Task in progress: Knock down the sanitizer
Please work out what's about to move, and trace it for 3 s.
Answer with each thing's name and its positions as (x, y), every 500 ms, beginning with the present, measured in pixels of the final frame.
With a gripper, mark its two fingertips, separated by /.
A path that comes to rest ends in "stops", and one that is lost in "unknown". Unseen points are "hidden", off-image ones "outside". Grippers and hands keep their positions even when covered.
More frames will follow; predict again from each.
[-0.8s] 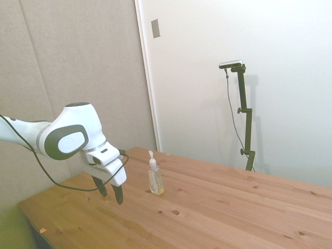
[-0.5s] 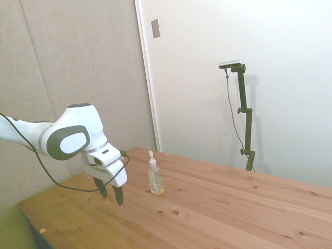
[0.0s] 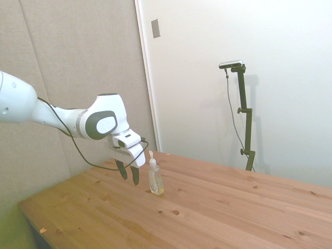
clear sanitizer pump bottle: (156, 177) (156, 177) (156, 177) (156, 177) (163, 178) (170, 179) (176, 179)
gripper: (136, 183)/(124, 177) (141, 180)/(135, 177) (143, 182)/(141, 181) (150, 178)/(150, 178) (161, 168)/(161, 168) (175, 166)/(175, 166) (172, 166)/(172, 166)

